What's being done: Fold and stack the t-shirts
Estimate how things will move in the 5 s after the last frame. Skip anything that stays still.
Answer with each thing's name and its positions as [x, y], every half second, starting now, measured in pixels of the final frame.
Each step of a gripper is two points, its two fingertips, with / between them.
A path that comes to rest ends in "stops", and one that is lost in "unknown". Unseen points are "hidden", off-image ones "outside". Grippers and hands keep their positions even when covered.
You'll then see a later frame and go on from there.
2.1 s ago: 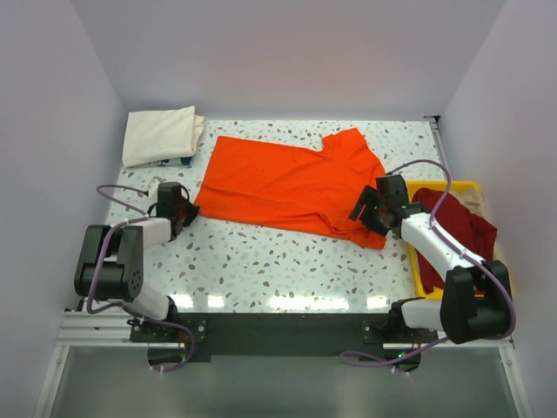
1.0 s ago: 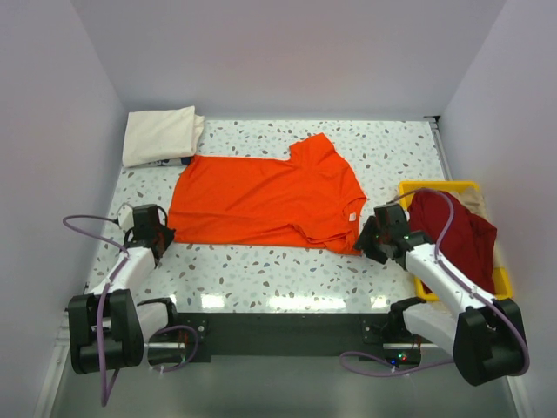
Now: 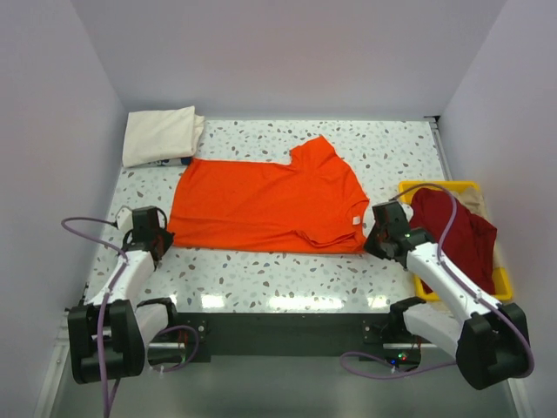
robot's left gripper: [166, 240]/[166, 240] [162, 249]/[167, 242] [162, 230]/[174, 215] [245, 231]/[263, 228] [289, 234]/[307, 235] [297, 239]/[315, 241] [293, 238]/[311, 241] [267, 212]/[285, 211] [294, 247]/[312, 251] [305, 253]/[319, 257] [315, 251]/[320, 252]
robot's right gripper: [367, 248]/[367, 248] [368, 257]/[374, 259] [357, 246]/[365, 250] [340, 242]/[349, 246] [345, 246]/[355, 250] [347, 250]/[357, 254] [349, 245]/[351, 246] [346, 230]/[346, 230] [348, 240]/[354, 243] [349, 243]/[357, 246] [350, 244]/[358, 247]

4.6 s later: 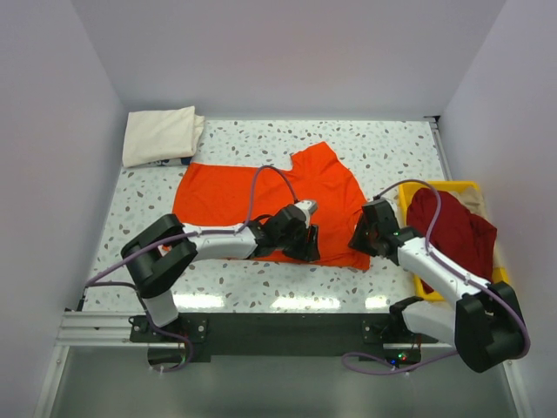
robot's left gripper: [307, 254]/[319, 258] [316, 252]/[319, 252] [317, 251]/[317, 251] [315, 248]/[315, 248] [306, 235]/[310, 236] [305, 235]/[318, 243] [314, 233]/[323, 240] [316, 238]/[323, 243] [318, 240]/[318, 240] [310, 235]/[310, 235] [302, 214]/[302, 214]
robot's right gripper: [350, 244]/[357, 247] [350, 244]/[358, 247] [353, 246]/[359, 248] [353, 245]/[353, 245] [348, 226]/[348, 226] [347, 225]/[347, 225] [346, 225]/[346, 225] [347, 224]/[347, 224] [346, 224]/[346, 224] [346, 217]/[346, 217] [344, 204]/[344, 204]

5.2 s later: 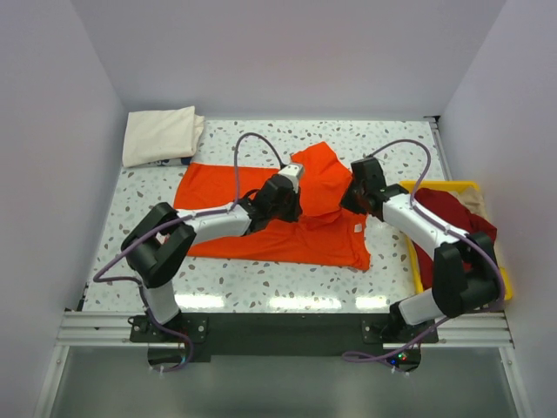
robot's left gripper: [301, 211]/[301, 211] [301, 209]/[301, 209] [208, 194]/[216, 190] [172, 218]/[180, 211] [176, 226]/[182, 219] [177, 224]/[179, 222] [178, 223]/[178, 223] [173, 220]/[173, 220] [174, 219]/[174, 219] [175, 215]/[175, 215] [177, 213]/[177, 213]
robot's right gripper: [343, 204]/[343, 204] [345, 203]/[345, 203] [341, 204]/[341, 204] [338, 203]/[338, 203] [337, 202]/[337, 202] [338, 203]/[338, 203] [341, 201]/[341, 201] [351, 198]/[351, 198] [356, 197]/[356, 197] [360, 195]/[360, 195] [357, 191]/[357, 191]

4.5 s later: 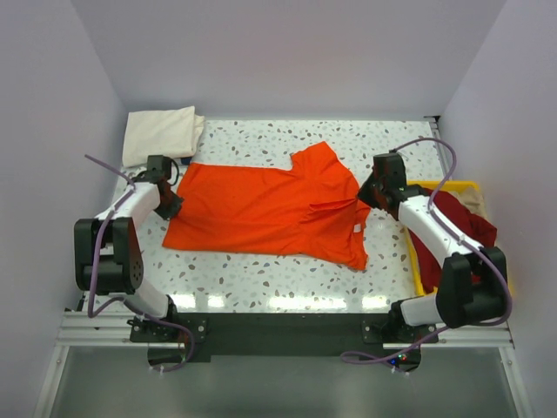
orange t-shirt: [274, 207] [274, 207] [274, 207] [274, 207] [274, 207] [274, 208] [275, 211] [274, 219] stops
robot's left gripper: [175, 215]/[175, 215] [177, 213]/[177, 213] [161, 220]/[175, 205] [167, 252]/[180, 238] [168, 250]/[178, 238] [170, 245]/[170, 245] [164, 248]/[164, 248] [152, 261]/[169, 242] [161, 186]/[180, 169] [181, 180]/[193, 171] [186, 173]/[193, 167]
robot's right gripper: [360, 196]/[360, 196] [356, 190]/[356, 190] [349, 194]/[365, 203] [358, 247]/[369, 253] [354, 255]/[360, 257] [362, 252]/[362, 252] [370, 249]/[371, 249] [367, 252]/[387, 261] [335, 185]/[354, 193] [325, 160]/[341, 166] [322, 163]/[338, 168]

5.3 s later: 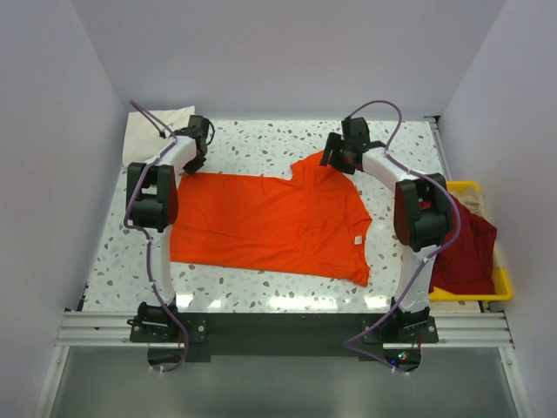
orange t-shirt: [273, 221] [273, 221] [273, 221] [272, 224] [270, 229] [269, 237] stops
robot's left gripper: [189, 173]/[190, 172] [190, 175]/[190, 175] [190, 176]/[190, 176] [181, 172]/[181, 172] [176, 183]/[176, 183] [176, 198]/[176, 198] [175, 211]/[175, 211] [168, 217]/[170, 215] [181, 209]/[183, 206] [193, 209]/[196, 207] [195, 209]/[197, 206]
robot's right gripper: [322, 164]/[338, 169] [327, 163]/[342, 168] [334, 164]/[334, 164] [347, 155]/[347, 155] [357, 183]/[357, 183] [351, 212]/[351, 212] [353, 226]/[353, 226] [350, 232]/[354, 234] [342, 215]/[351, 219] [316, 209]/[329, 210] [315, 214]/[318, 214]

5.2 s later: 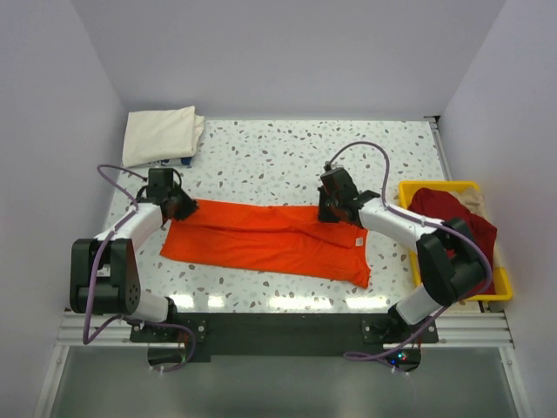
robot's left gripper: [196, 209]/[198, 207] [198, 212]/[201, 209] [205, 215]/[208, 212] [245, 209]/[251, 207] [269, 214]/[277, 213] [273, 211]/[281, 211] stops
robot's right gripper: [318, 217]/[319, 217] [317, 238]/[318, 238] [303, 249]/[315, 248] [333, 216]/[347, 217] [335, 224]/[347, 224] [341, 233]/[352, 234] [336, 231]/[347, 231] [334, 228]/[346, 228] [333, 233]/[343, 233] [346, 241]/[346, 241] [349, 252]/[349, 252]

